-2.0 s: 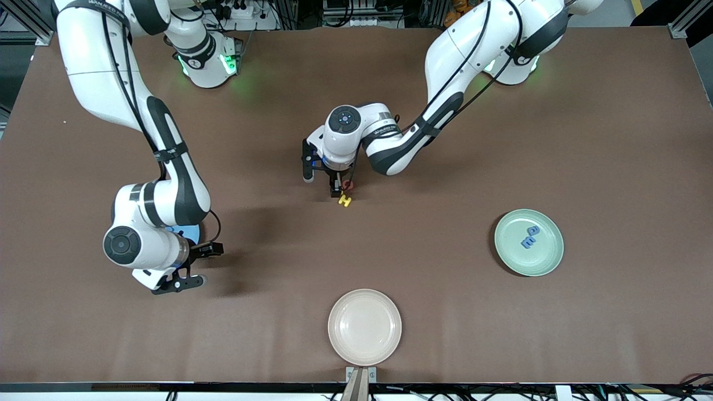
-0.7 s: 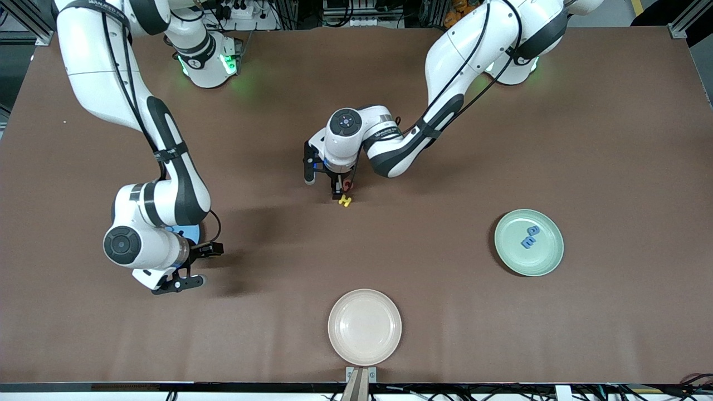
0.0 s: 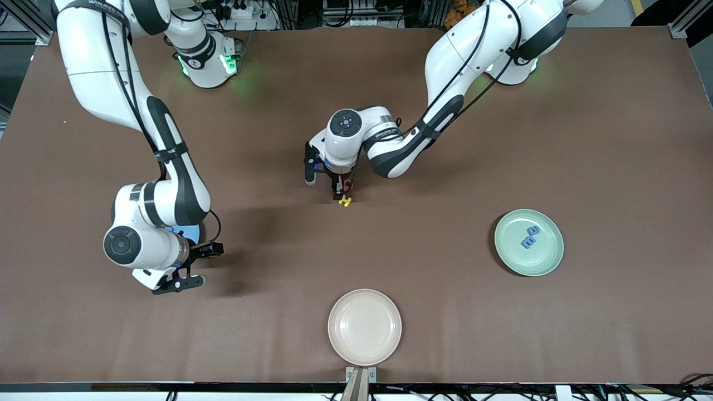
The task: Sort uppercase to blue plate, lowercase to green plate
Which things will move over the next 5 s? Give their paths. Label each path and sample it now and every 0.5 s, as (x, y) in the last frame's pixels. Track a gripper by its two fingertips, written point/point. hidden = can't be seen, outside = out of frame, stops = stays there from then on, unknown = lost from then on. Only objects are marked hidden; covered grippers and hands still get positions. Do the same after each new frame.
robot's left gripper: (334, 176)/(335, 196) (334, 176)/(335, 196) (335, 177)/(335, 196) (334, 181)/(334, 192) (334, 182)/(334, 192) (335, 183)/(335, 193) (339, 186)/(340, 196) (385, 204)/(389, 215) (463, 227)/(471, 238) (511, 228)/(521, 237) (528, 231)/(538, 238)
robot's right gripper: (188, 258)/(218, 252) (188, 258)/(218, 252) (188, 258)/(218, 252) (188, 258)/(218, 252) (188, 258)/(218, 252) (191, 257)/(221, 252) (200, 254)/(231, 251) (229, 244)/(259, 245) (270, 225)/(299, 233) (312, 204)/(338, 218) (331, 191)/(354, 207)

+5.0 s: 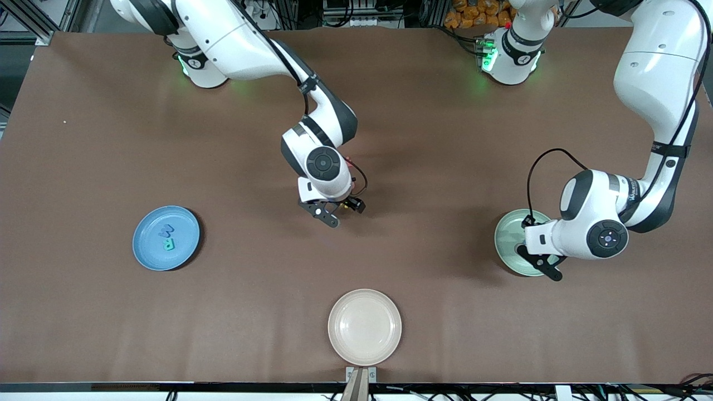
yellow letter H: hidden hidden hidden hidden (346, 204) (335, 211) (306, 224) (236, 237) (192, 242) (180, 242) (180, 242)
robot's left gripper: (527, 230)/(539, 239) (520, 230)/(547, 250) (515, 219)/(546, 239) (524, 203)/(561, 220) (502, 176)/(543, 186) (487, 165)/(527, 174) (459, 152)/(497, 164) (391, 132)/(428, 139) (352, 129)/(386, 132) (331, 137)/(361, 134) (331, 151)/(357, 141)
robot's right gripper: (331, 191)/(355, 206) (331, 194)/(355, 209) (333, 195)/(357, 209) (335, 194)/(358, 208) (348, 201)/(356, 207) (344, 204)/(353, 208) (300, 220)/(309, 224) (238, 234)/(249, 236) (187, 243)/(197, 243) (167, 238)/(184, 236) (163, 241)/(191, 237)

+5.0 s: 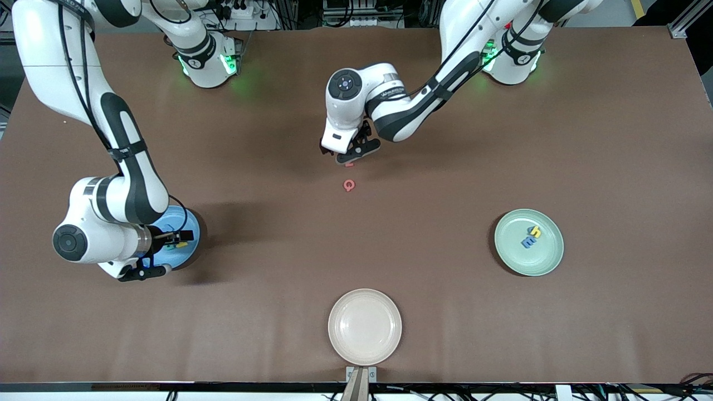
robot's left gripper: (331, 152)/(357, 141) (333, 164)/(356, 150) (335, 170)/(357, 155) (335, 172)/(357, 157) (334, 172)/(356, 157) (337, 171)/(356, 158) (342, 169)/(349, 164) (345, 178)/(351, 173) (363, 200)/(370, 196) (412, 228)/(421, 225) (464, 235)/(473, 234)
robot's right gripper: (163, 242)/(191, 237) (166, 243)/(195, 238) (167, 243)/(195, 238) (167, 244)/(195, 239) (168, 244)/(197, 238) (176, 243)/(205, 238) (178, 242)/(207, 237) (192, 239)/(221, 236) (236, 226)/(265, 227) (294, 198)/(323, 205) (334, 175)/(362, 183)

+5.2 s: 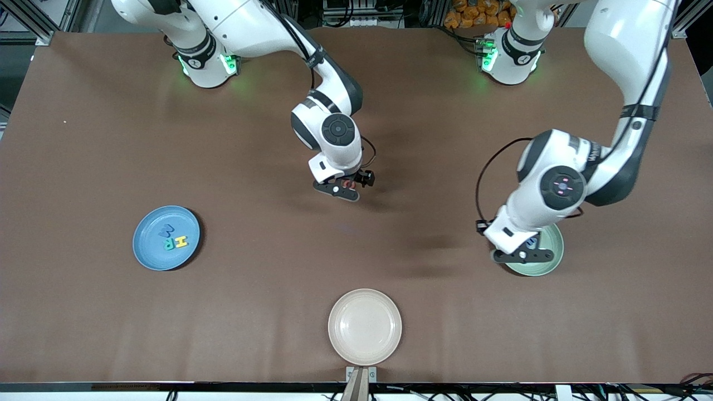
red letter Q: (349, 185) (349, 185) (349, 185) (349, 185) (349, 185) (345, 189) (302, 206) (226, 224) (178, 233) stops
robot's left gripper: (487, 235)/(497, 235) (517, 232)/(527, 233) (519, 228)/(530, 229) (517, 236)/(549, 240) (528, 218)/(569, 223) (534, 185)/(580, 189) (544, 168)/(591, 172) (553, 161)/(599, 163) (566, 158)/(613, 159) (568, 153)/(615, 154) (571, 149)/(618, 149)
robot's right gripper: (336, 176)/(363, 183) (335, 177)/(362, 185) (335, 180)/(361, 188) (335, 180)/(361, 188) (339, 181)/(360, 188) (345, 183)/(355, 187) (302, 203)/(313, 206) (222, 223)/(234, 223) (165, 233)/(177, 230) (145, 230)/(171, 224) (123, 224)/(157, 216)

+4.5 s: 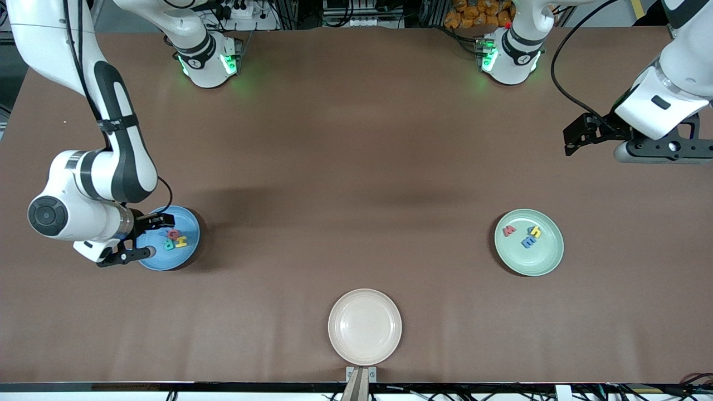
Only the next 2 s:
robot's right gripper: (145, 230)/(171, 224) (124, 225)/(158, 217) (79, 197)/(119, 188) (30, 162)/(78, 152) (10, 131)/(62, 123)

